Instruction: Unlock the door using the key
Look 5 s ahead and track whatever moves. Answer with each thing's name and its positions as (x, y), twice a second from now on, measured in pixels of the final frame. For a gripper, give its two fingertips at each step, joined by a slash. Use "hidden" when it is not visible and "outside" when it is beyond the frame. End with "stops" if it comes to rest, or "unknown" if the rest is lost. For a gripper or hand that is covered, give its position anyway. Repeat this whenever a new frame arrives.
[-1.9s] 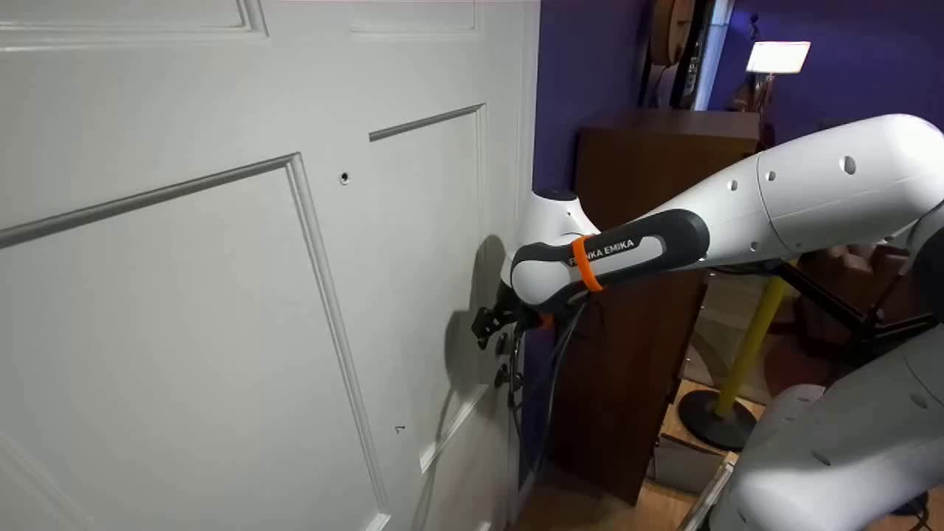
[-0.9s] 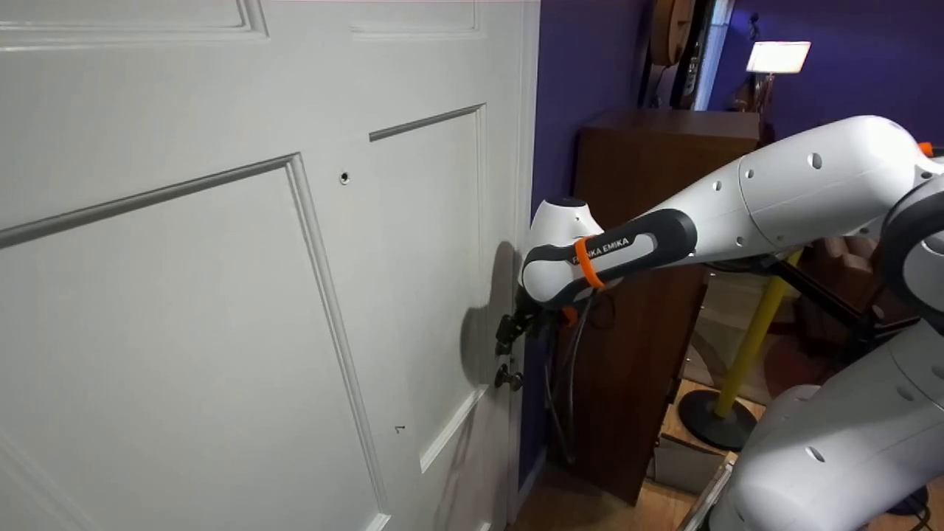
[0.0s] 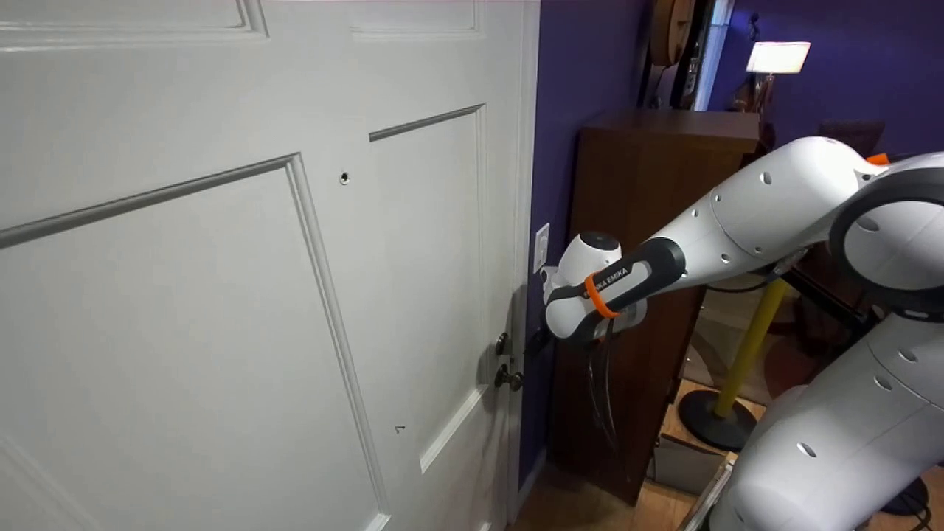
gripper: (544, 337)/(527, 359) (547, 342)/(529, 363) (538, 344)/(519, 364) (533, 340)/(516, 360) (530, 334)/(513, 355) (524, 335)/(508, 355) (516, 344)/(506, 356) stops

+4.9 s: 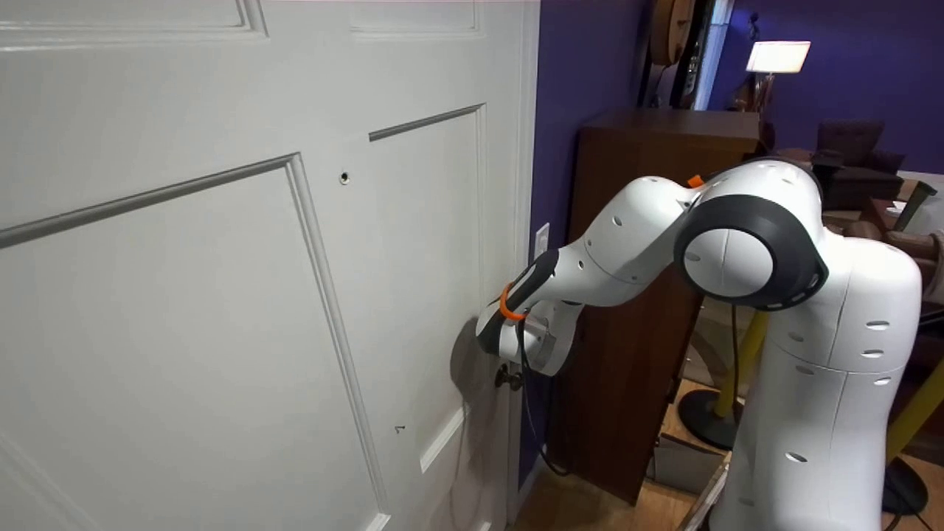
gripper: (509, 347)/(508, 351) (509, 346)/(508, 350) (509, 346)/(509, 350) (509, 346)/(509, 350) (509, 344)/(509, 351) (516, 339)/(519, 364) (528, 328)/(527, 361) (536, 311)/(528, 344) (535, 306)/(521, 336) (546, 325)/(525, 348) (562, 349)/(538, 369)

